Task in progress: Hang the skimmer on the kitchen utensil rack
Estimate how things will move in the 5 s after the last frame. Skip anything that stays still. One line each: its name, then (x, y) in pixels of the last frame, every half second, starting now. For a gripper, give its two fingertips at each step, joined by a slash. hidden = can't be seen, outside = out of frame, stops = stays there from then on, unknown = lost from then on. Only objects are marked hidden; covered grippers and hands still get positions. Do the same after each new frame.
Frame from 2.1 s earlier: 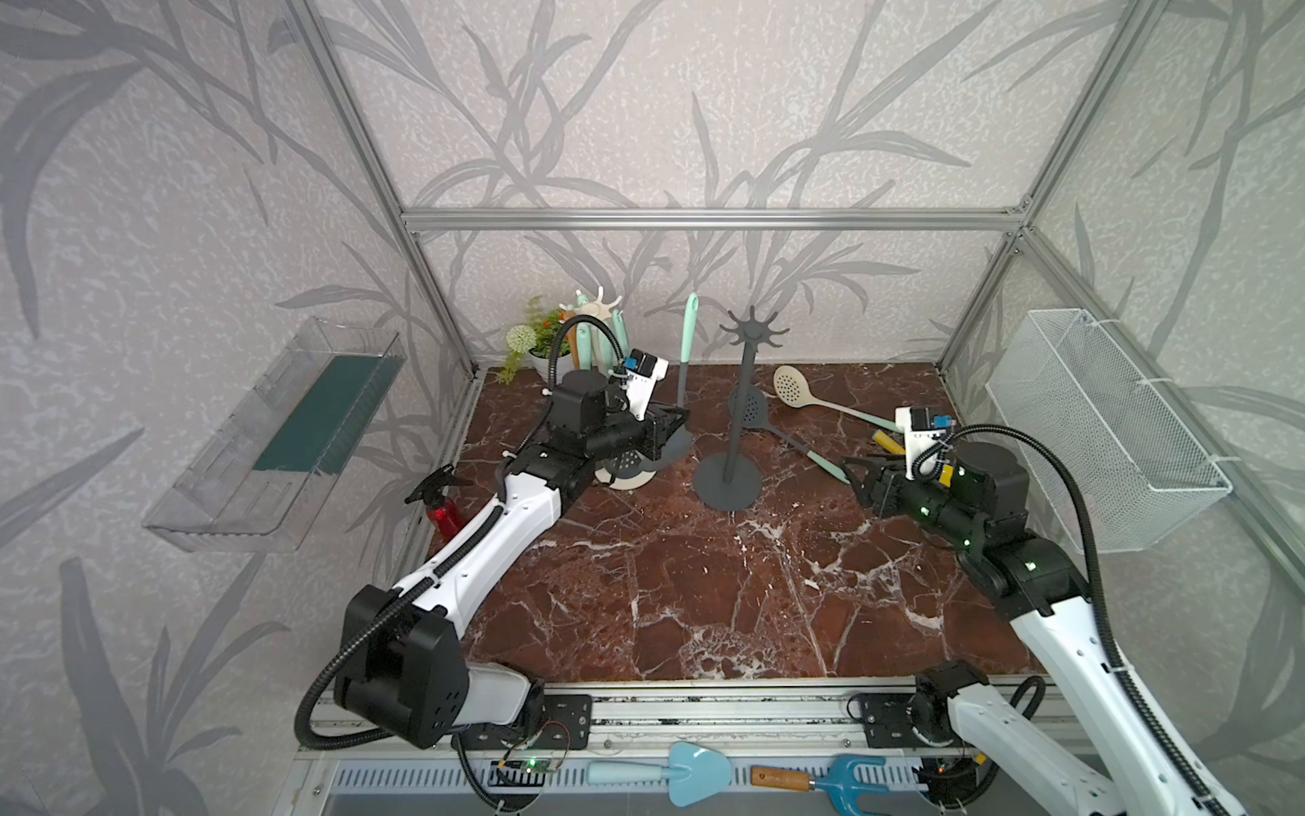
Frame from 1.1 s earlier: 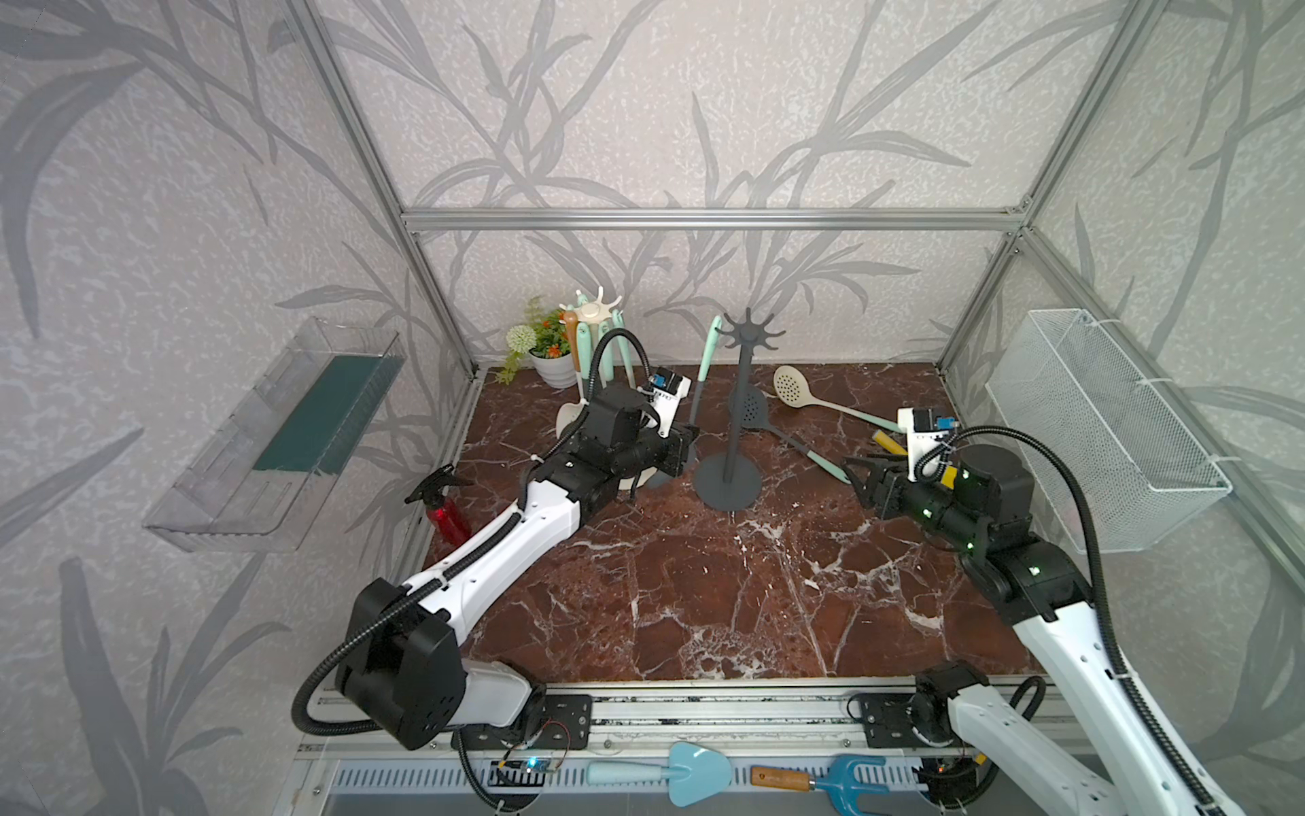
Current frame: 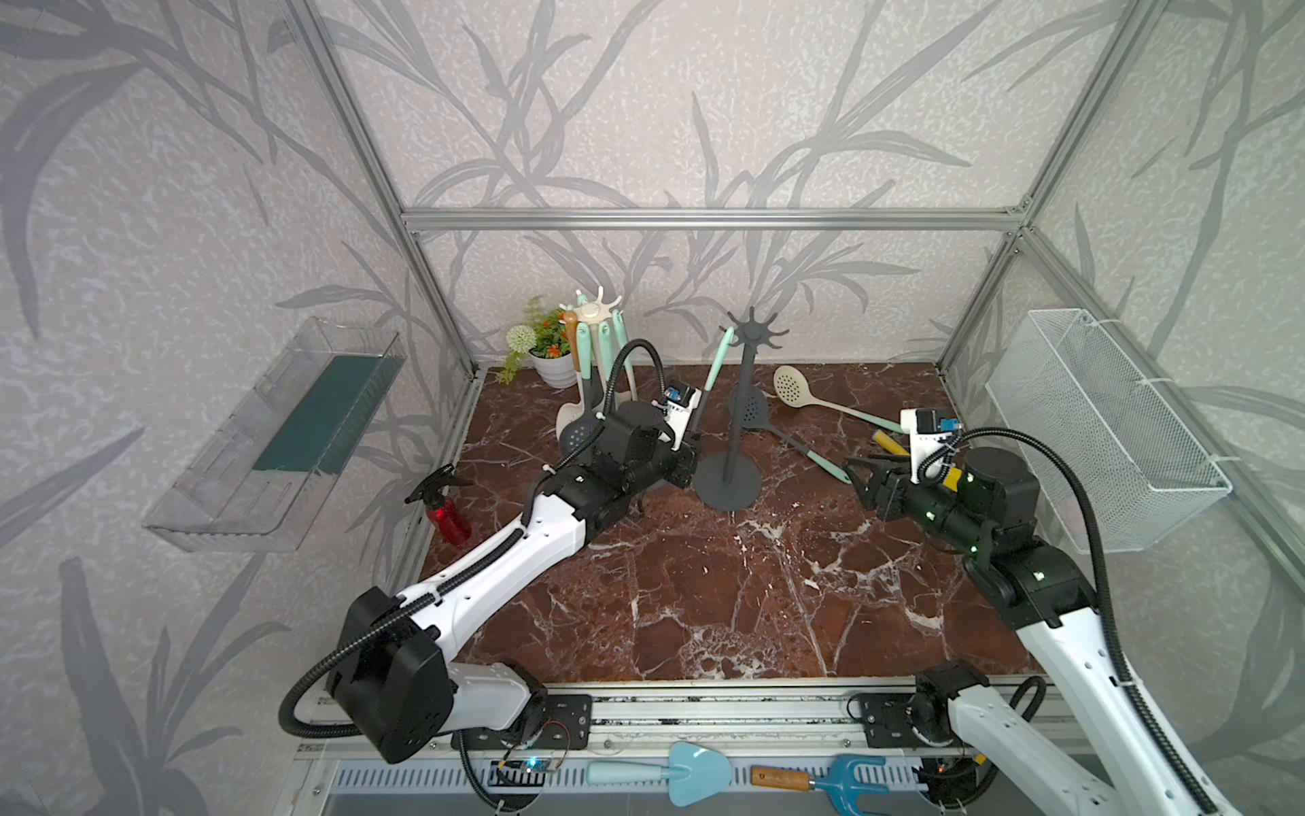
grey utensil with mint handle: (689, 414) (685, 414) (679, 410) (677, 407) (679, 406) (683, 406) (693, 410) (693, 410) (711, 404) stops
robot's left gripper: (700, 436)/(700, 436) (689, 434)/(689, 434) (674, 427)/(674, 427) (680, 426)/(681, 426) (683, 426)/(683, 426) (683, 425)/(684, 425) (683, 423)/(683, 423) (678, 425)/(684, 428) (649, 416)/(694, 435) (626, 445)/(674, 464) (630, 445)/(673, 466)
robot's right gripper: (844, 461)/(866, 457) (844, 461)/(866, 458) (845, 461)/(867, 458) (846, 461)/(867, 458) (846, 461)/(867, 458) (846, 461)/(867, 458) (845, 461)/(867, 458) (843, 461)/(866, 458) (836, 464)/(866, 466) (818, 464)/(845, 468) (799, 429)/(823, 431)

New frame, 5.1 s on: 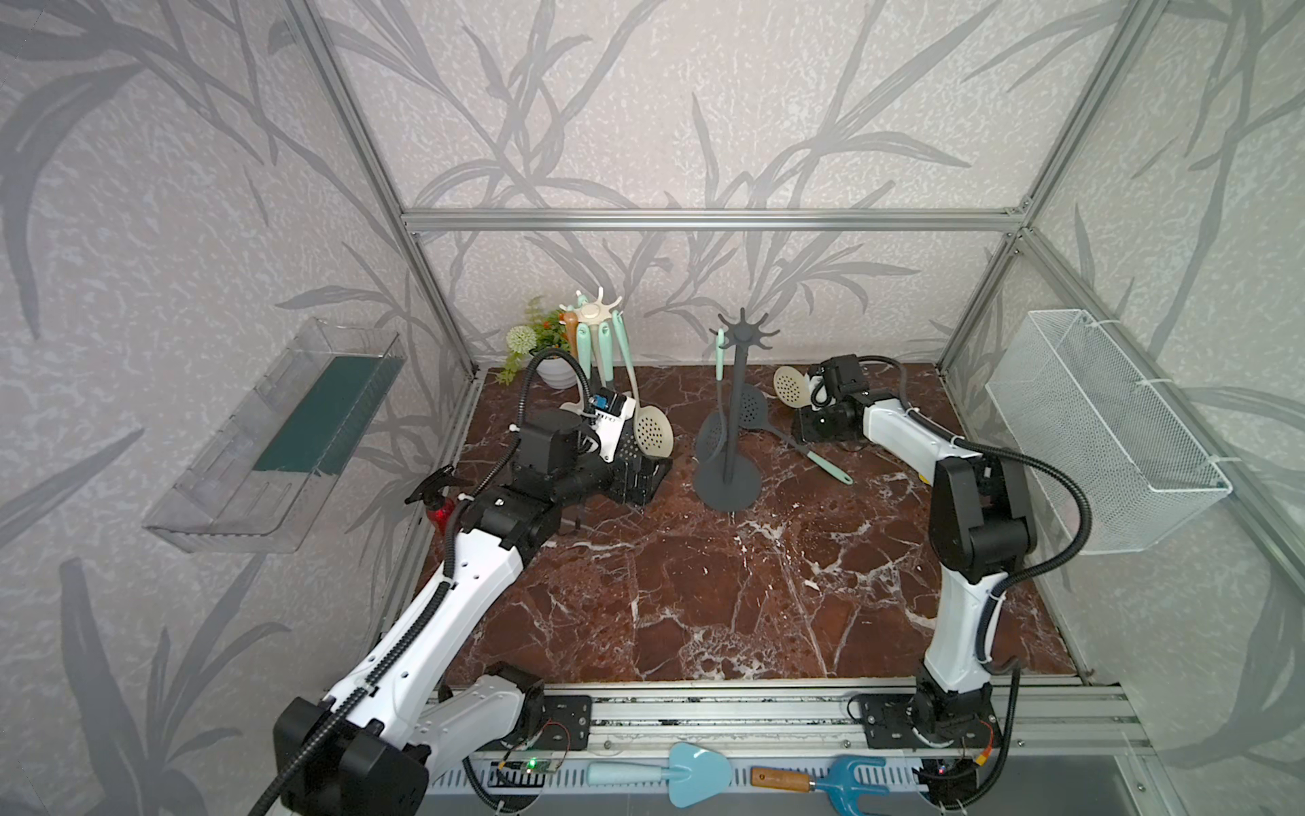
grey skimmer with mint handle: (789, 437) (788, 436) (785, 435) (783, 438) (804, 444) (823, 480) (799, 535) (744, 564) (703, 572) stops
robot's left gripper: (629, 442)/(671, 462) (628, 441)/(669, 457) (624, 440)/(665, 455) (616, 439)/(658, 453) (615, 438)/(656, 451) (617, 439)/(657, 451) (618, 461)/(661, 472) (610, 482)/(651, 498) (609, 489)/(649, 509) (625, 490)/(659, 521) (672, 523)/(685, 561)
robot's right gripper: (793, 430)/(816, 429) (789, 442)/(809, 438) (789, 450)/(795, 449) (786, 458)/(791, 457) (804, 462)/(809, 462) (824, 500)/(830, 500) (807, 560)/(812, 557) (761, 592)/(764, 587) (721, 587)/(722, 581) (723, 562)/(734, 539) (792, 523)/(812, 516)

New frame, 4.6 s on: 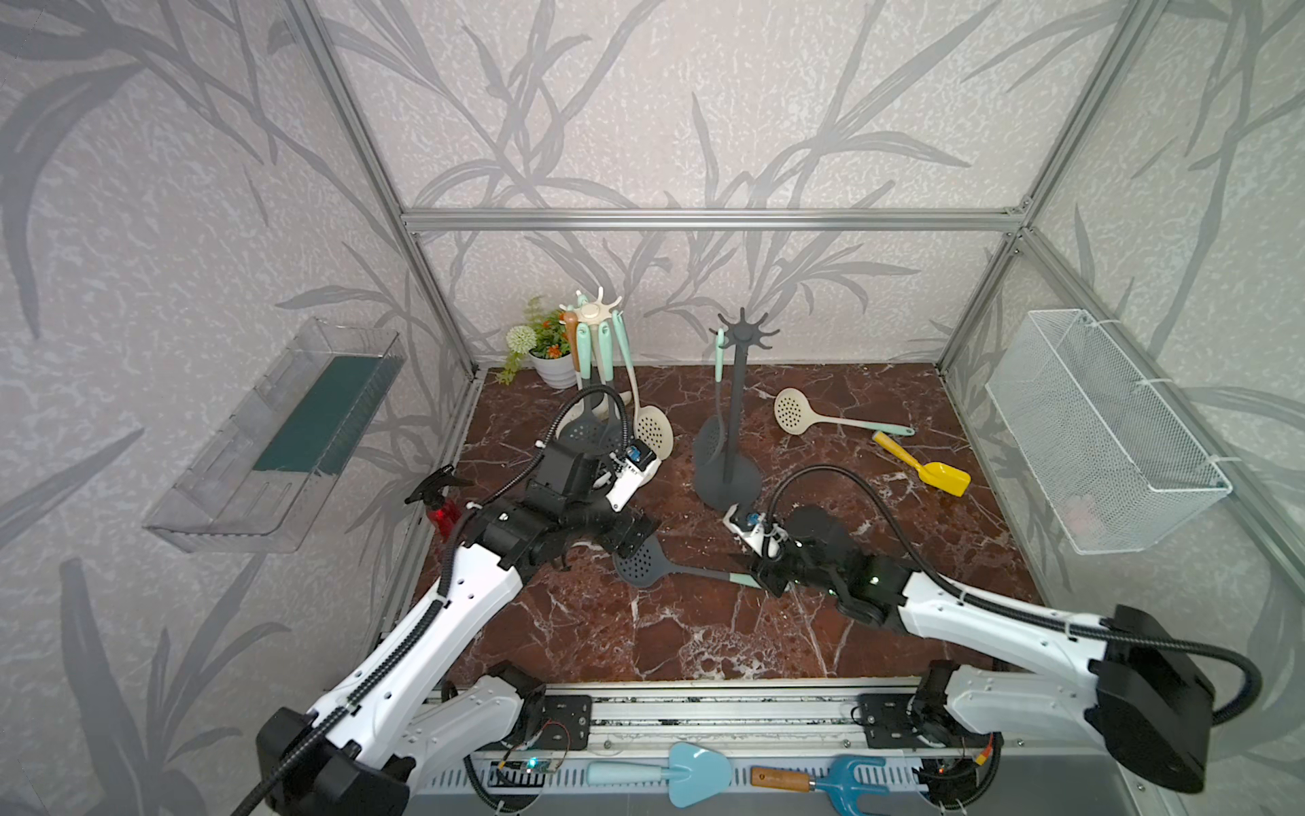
grey skimmer with mint handle: (697, 571) (697, 571) (697, 571) (699, 569) (708, 559) (716, 545) (718, 541) (718, 539) (718, 537) stops
robot's left gripper: (631, 491)/(663, 524) (677, 529)/(688, 566) (693, 557)/(697, 584) (694, 565)/(697, 585) (698, 568)/(698, 569) (713, 558)/(713, 558) (721, 548)/(721, 548) (728, 548)/(728, 548) (724, 533)/(733, 544) (729, 535)/(738, 545) (736, 541)/(738, 544)
robot's right gripper: (730, 555)/(743, 533) (800, 522)/(820, 516) (814, 524)/(831, 521) (818, 525)/(835, 522) (823, 516)/(840, 514) (811, 519)/(826, 527) (780, 512)/(796, 521) (769, 479)/(780, 485) (773, 466)/(779, 469) stops

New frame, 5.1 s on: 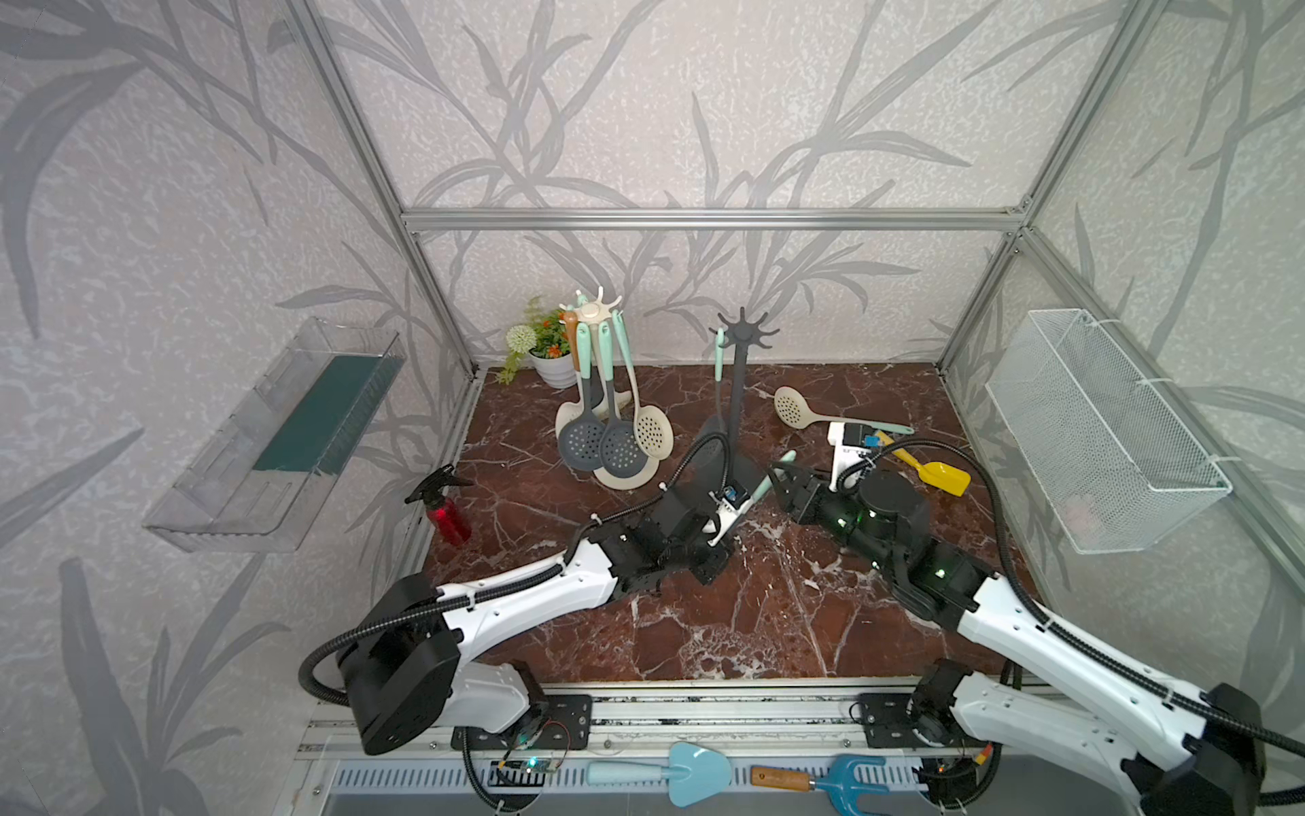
grey skimmer with mint handle: (720, 526) (691, 504) (669, 475) (677, 462) (686, 449) (697, 443) (701, 439) (674, 461) (677, 483) (684, 489) (687, 491)
robot's left gripper: (732, 538)/(734, 541) (709, 504)/(710, 504) (680, 473)/(681, 473) (679, 441)/(680, 441) (683, 446)/(684, 446) (691, 444)/(692, 444) (689, 448)/(690, 448) (668, 460)/(669, 460) (684, 484)/(685, 484) (693, 485)/(694, 486) (690, 488)/(695, 491)
robot's right gripper: (770, 464)/(786, 466) (804, 467)/(825, 462) (801, 476)/(824, 469) (802, 477)/(825, 469) (803, 477)/(826, 470) (807, 476)/(829, 468) (809, 476)/(831, 468) (790, 475)/(810, 468) (731, 445)/(748, 439) (701, 421)/(720, 418) (702, 406)/(708, 406)

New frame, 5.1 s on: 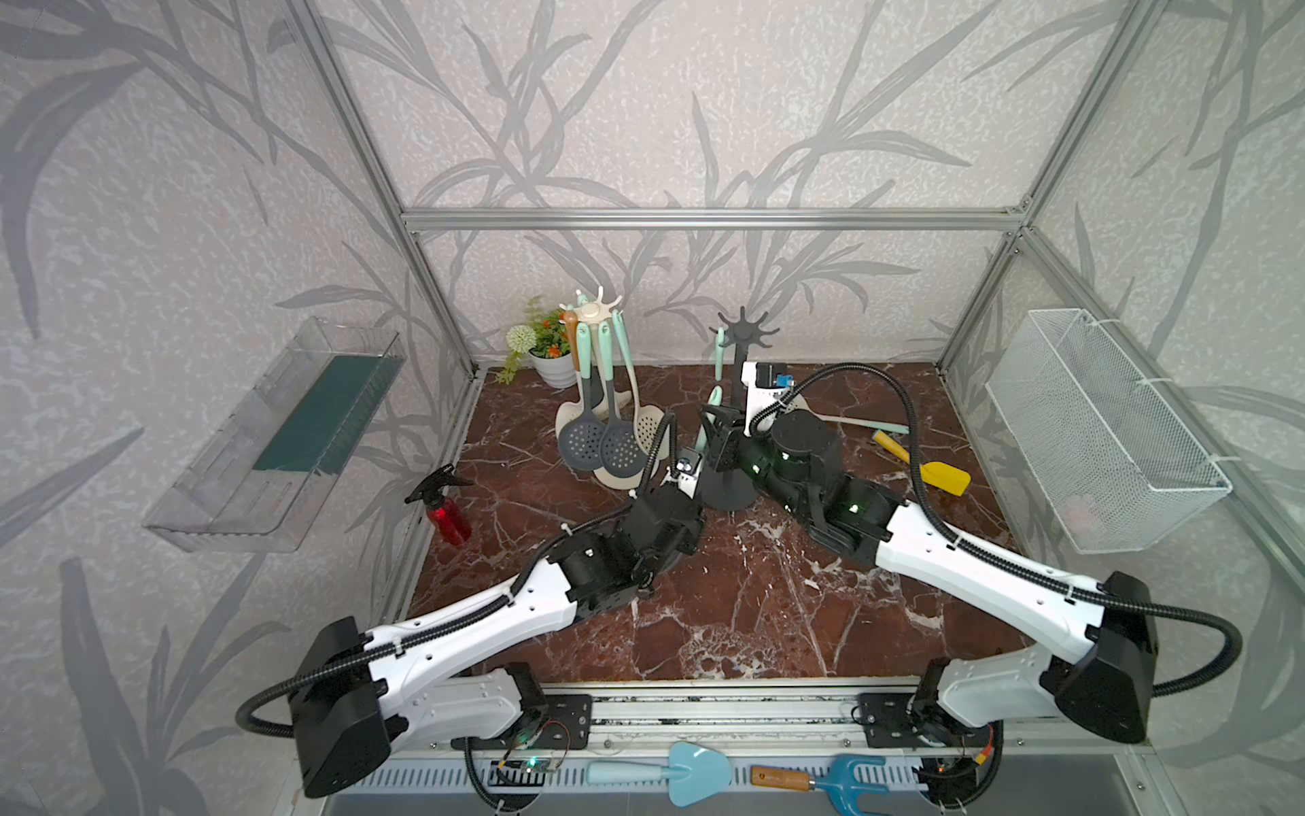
grey skimmer with mint handle: (687, 492) (694, 502) (697, 506) (685, 497) (688, 473) (693, 455) (695, 451) (698, 448) (707, 440) (721, 428) (718, 422)
robot's left gripper: (685, 488)/(702, 495) (689, 483)/(713, 499) (715, 503)/(719, 507) (706, 494)/(710, 497) (715, 474)/(719, 477) (711, 451)/(714, 453) (719, 457)/(722, 459) (718, 456)/(721, 459) (720, 451)/(723, 453) (697, 453)/(722, 466) (674, 454)/(710, 476)
robot's right gripper: (701, 408)/(707, 407) (708, 421)/(713, 419) (712, 423)/(716, 420) (733, 422)/(749, 412) (783, 442)/(800, 432) (792, 444)/(810, 435) (793, 443)/(811, 434) (792, 443)/(809, 434) (795, 446)/(814, 440) (808, 435)/(832, 433) (826, 426)/(851, 435)

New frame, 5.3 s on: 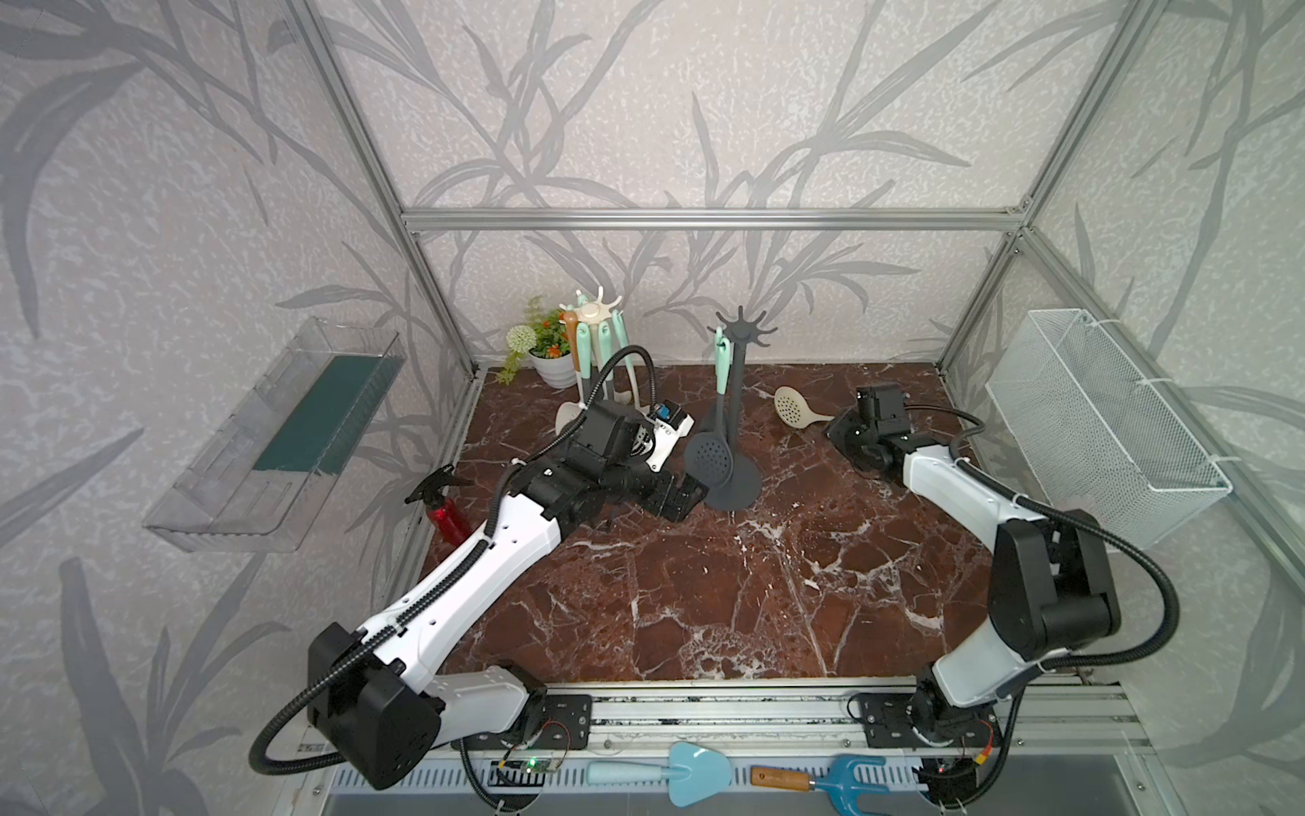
cream skimmer with mint handle: (838, 418) (838, 418) (838, 418) (838, 418) (838, 418) (838, 416) (837, 416) (833, 416) (823, 428) (820, 457) (808, 471)
robot's right gripper: (830, 424)/(849, 443) (821, 418)/(830, 441) (827, 404)/(831, 427) (833, 401)/(835, 420) (833, 402)/(836, 419) (832, 403)/(835, 418) (833, 415)/(834, 420) (829, 414)/(830, 417) (818, 426)/(820, 428) (819, 458)/(821, 459) (807, 468)/(809, 468)

